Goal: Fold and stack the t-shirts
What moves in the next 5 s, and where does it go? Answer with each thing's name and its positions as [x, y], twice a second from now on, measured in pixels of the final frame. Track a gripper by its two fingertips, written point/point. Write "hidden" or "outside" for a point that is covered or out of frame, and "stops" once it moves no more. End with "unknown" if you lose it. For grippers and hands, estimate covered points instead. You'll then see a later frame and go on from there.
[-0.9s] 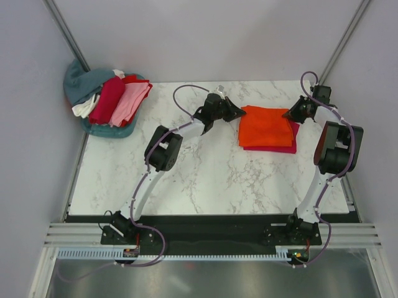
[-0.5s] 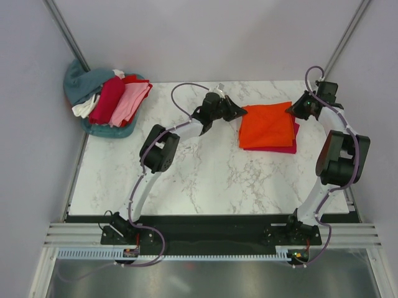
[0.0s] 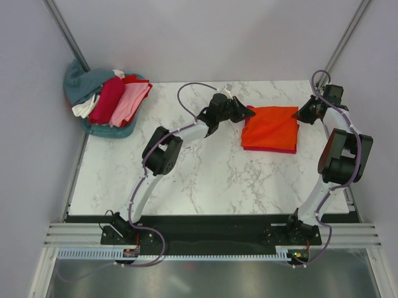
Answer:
robot's left gripper: [255, 114]/[255, 114] [249, 112]/[254, 109] [235, 128]/[242, 124] [240, 131]/[246, 129] [240, 134]/[246, 131] [243, 144]/[245, 143] [245, 142]/[245, 142] [248, 144]/[248, 144] [244, 145]/[249, 143] [218, 139]/[224, 138] [190, 147]/[196, 146]
robot's right gripper: [294, 116]/[294, 116] [291, 116]/[299, 124] [290, 131]/[297, 135] [292, 143]/[292, 143] [294, 142]/[294, 142] [294, 142]/[294, 142] [294, 142]/[294, 142] [298, 140]/[298, 140] [297, 136]/[305, 141] [261, 135]/[266, 136] [237, 135]/[240, 135]

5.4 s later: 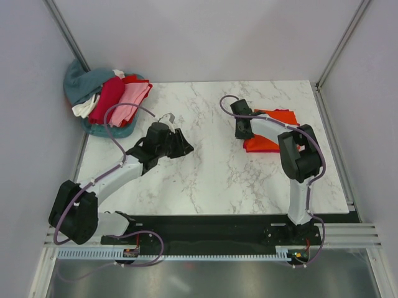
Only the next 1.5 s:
robot's left gripper: [187, 149]/[193, 148] [185, 153]/[191, 151] [172, 162]/[181, 162] [157, 166]/[174, 164]
robot's right gripper: [243, 138]/[244, 138] [249, 140]/[253, 140] [234, 148]/[251, 144] [243, 161]/[260, 159]

